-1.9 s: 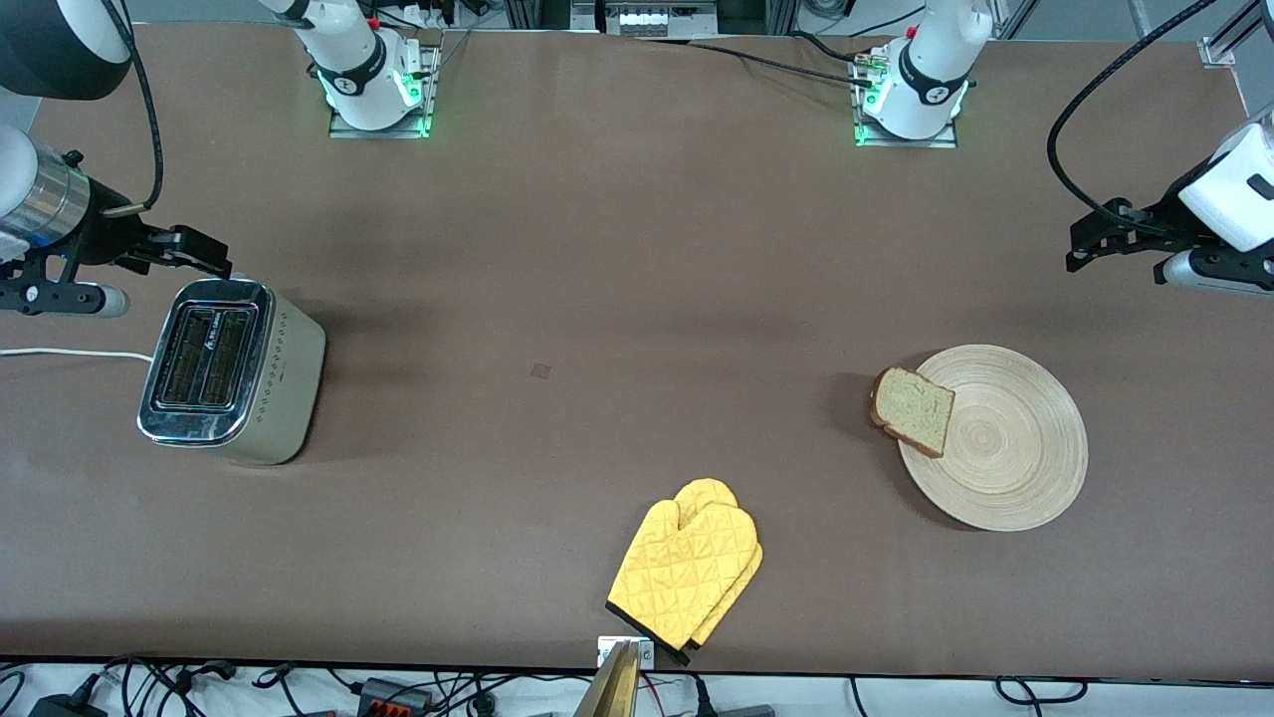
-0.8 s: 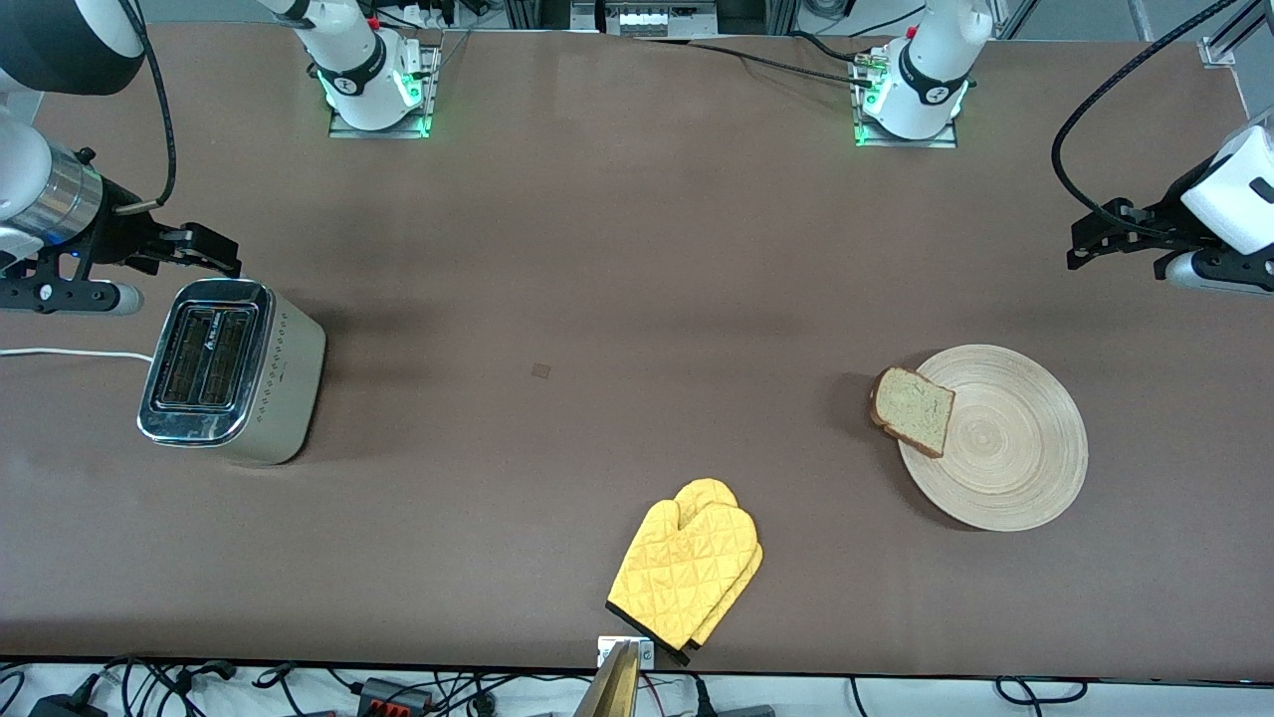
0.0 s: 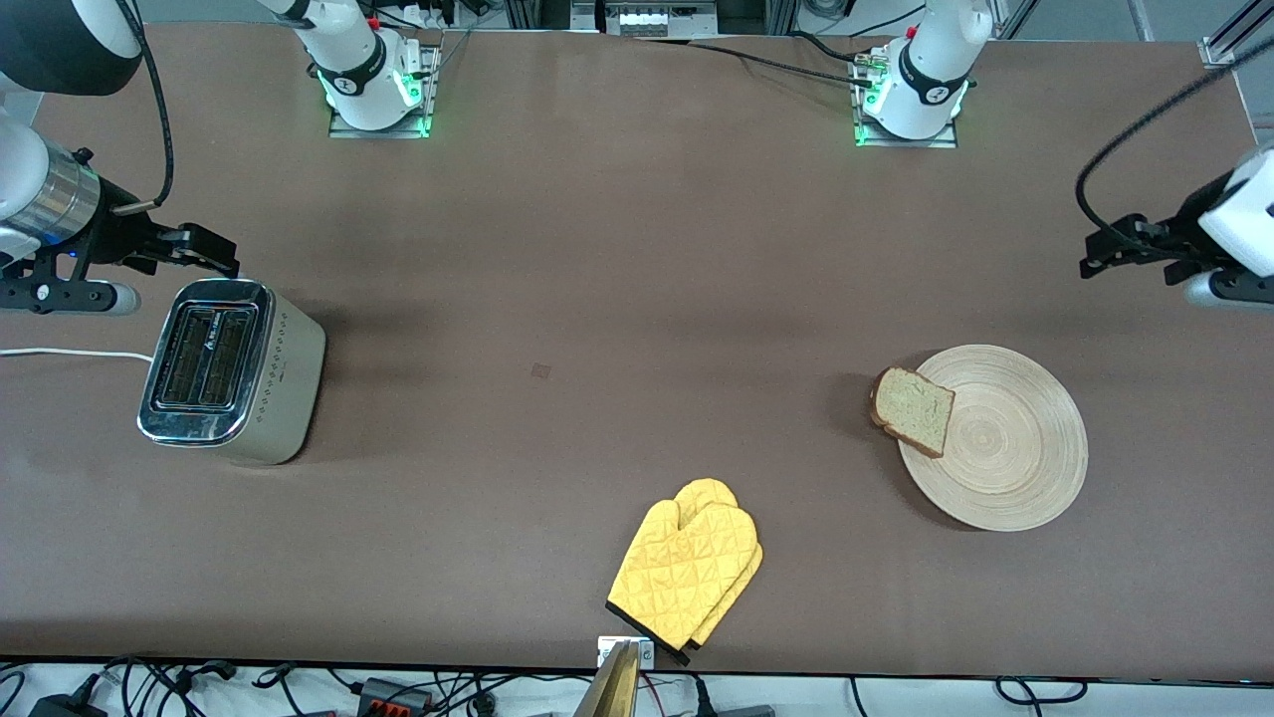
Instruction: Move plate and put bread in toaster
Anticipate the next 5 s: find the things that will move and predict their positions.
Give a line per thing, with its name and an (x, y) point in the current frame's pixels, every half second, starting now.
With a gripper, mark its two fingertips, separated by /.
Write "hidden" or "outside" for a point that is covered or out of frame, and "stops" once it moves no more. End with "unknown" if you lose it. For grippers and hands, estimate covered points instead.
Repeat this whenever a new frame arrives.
round wooden plate: (991, 436) (991, 436) (991, 436) (991, 436) (991, 436) (991, 436) (991, 435) (990, 434) (965, 440) (892, 438) (792, 428)
slice of bread: (912, 410) (912, 410) (912, 410) (912, 410) (912, 410) (912, 410) (914, 406) (914, 402) (883, 417) (806, 422) (706, 418)
robot's left gripper: (1086, 271)/(1163, 278) (1140, 319)/(1195, 324) (1156, 379)/(1183, 391) (1150, 421)/(1161, 432) (1130, 424)/(1135, 432) (1081, 422)/(1085, 431) (1048, 420)/(1050, 426) (1047, 420)/(1047, 421) (1029, 419)/(1029, 419) (950, 407)/(950, 408) (852, 402)/(853, 402)

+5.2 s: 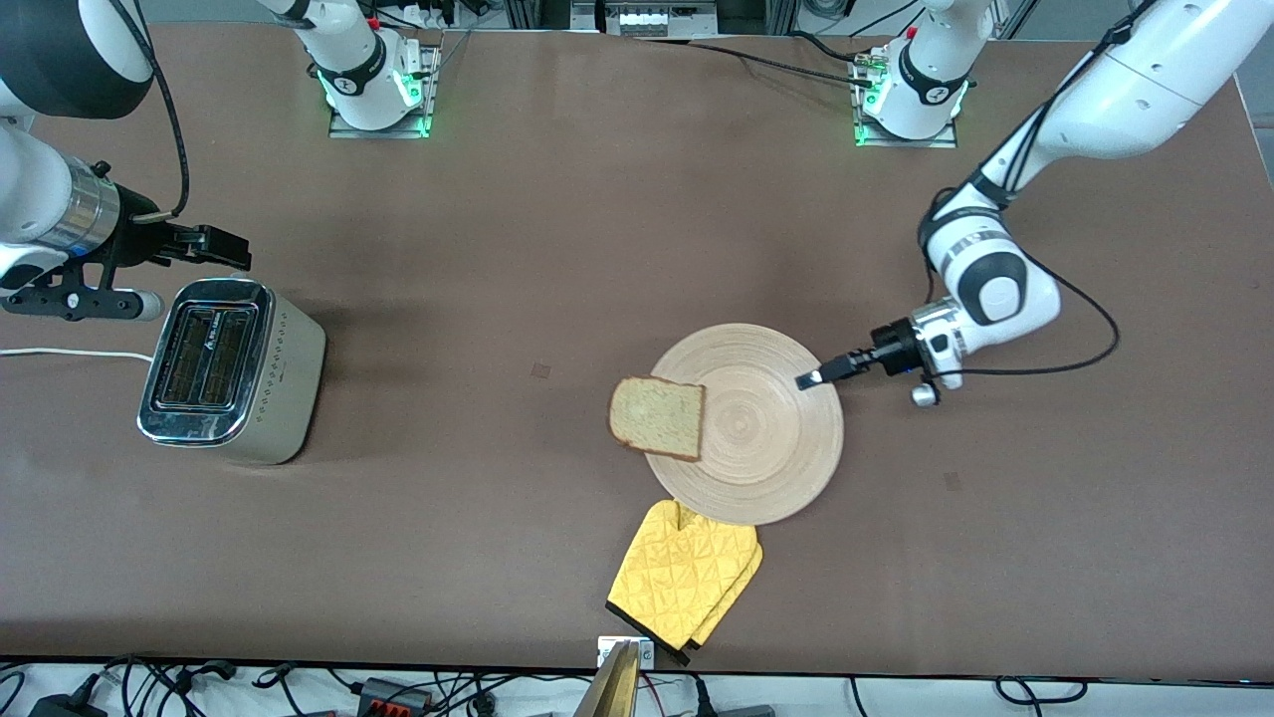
round wooden plate: (742, 422) (662, 390) (648, 385) stops
slice of bread: (657, 416) (579, 393) (569, 383) stops
robot's left gripper: (797, 385)/(798, 385) (707, 350)/(709, 350) (691, 343)/(695, 344) (726, 362)/(743, 373) (803, 398)/(823, 419) (852, 408)/(862, 433) (910, 401)/(916, 425) (983, 369)/(1002, 384) (1005, 346)/(1060, 353) (1043, 332)/(1116, 339) (1038, 302)/(1118, 312)
robot's right gripper: (175, 257)/(246, 262) (175, 259)/(245, 265) (178, 262)/(248, 268) (208, 263)/(272, 267) (278, 298)/(328, 304) (346, 330)/(386, 342) (433, 331)/(472, 343) (464, 340)/(501, 346) (491, 345)/(525, 351) (504, 353)/(533, 356) (515, 359)/(545, 361)

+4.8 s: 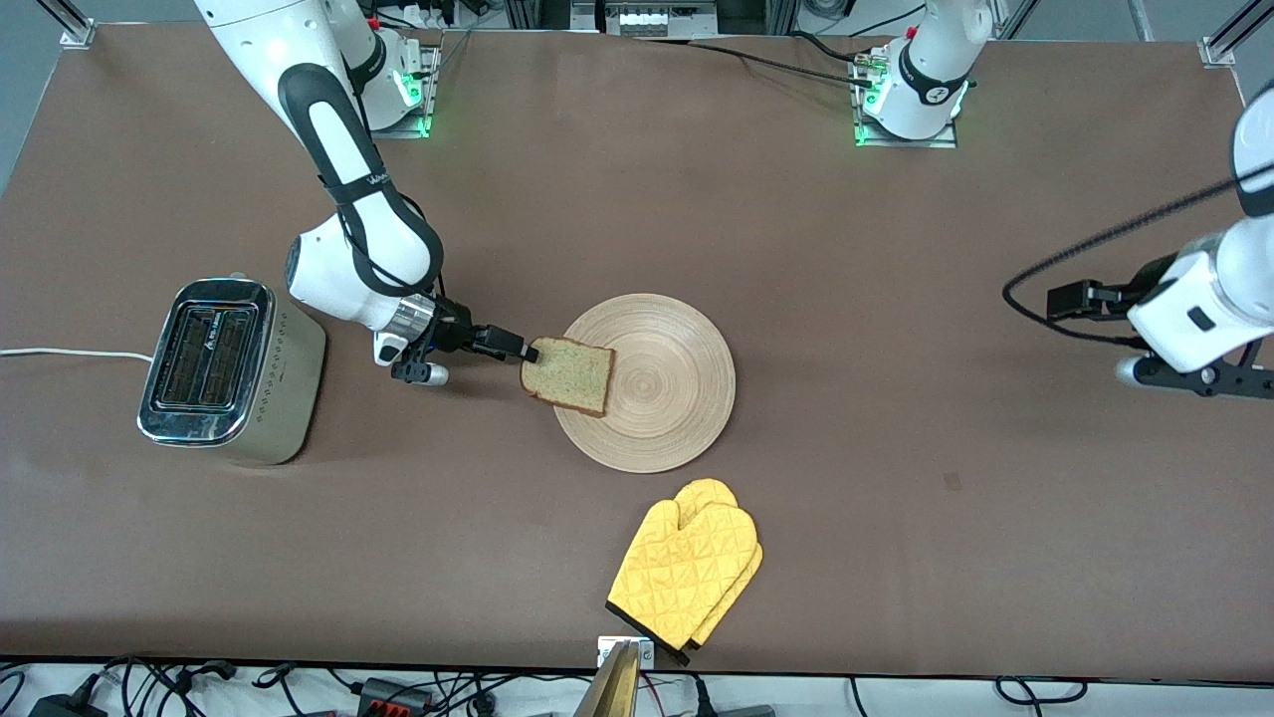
slice of bread: (567, 374) (567, 374) (567, 375) (568, 382) (569, 389) (558, 393) (507, 387) (382, 348) (260, 313) (181, 321) (186, 341)
robot's left gripper: (1053, 314)/(1131, 322) (1053, 291)/(1129, 296) (1055, 265)/(1133, 269) (1058, 250)/(1141, 256) (1069, 269)/(1153, 275) stops
robot's right gripper: (509, 354)/(538, 357) (519, 363)/(550, 365) (530, 369)/(548, 371) (539, 373)/(549, 374) (543, 385)/(547, 385) (536, 389)/(540, 389) (479, 390)/(484, 389) (359, 352)/(364, 352) (230, 314)/(238, 314) (154, 320)/(163, 320) (159, 341)/(167, 342)

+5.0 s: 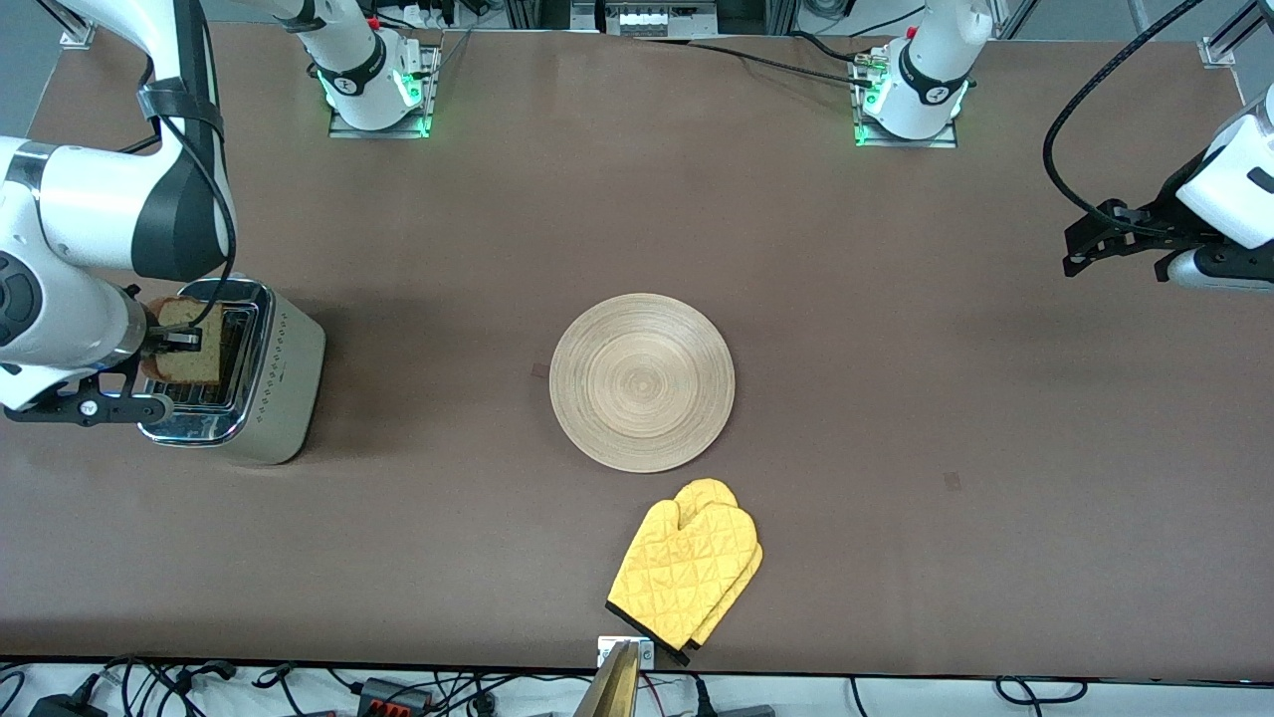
slice of bread: (185, 341) (201, 357) (212, 363) stops
robot's right gripper: (159, 340)/(167, 340) (177, 356)/(185, 357) (190, 366)/(198, 366) (203, 369)/(210, 370) (205, 364)/(215, 365) (187, 348)/(246, 354) (169, 304)/(240, 312) (152, 301)/(224, 307) (155, 304)/(227, 310) (134, 285)/(205, 296) (116, 277)/(191, 289)

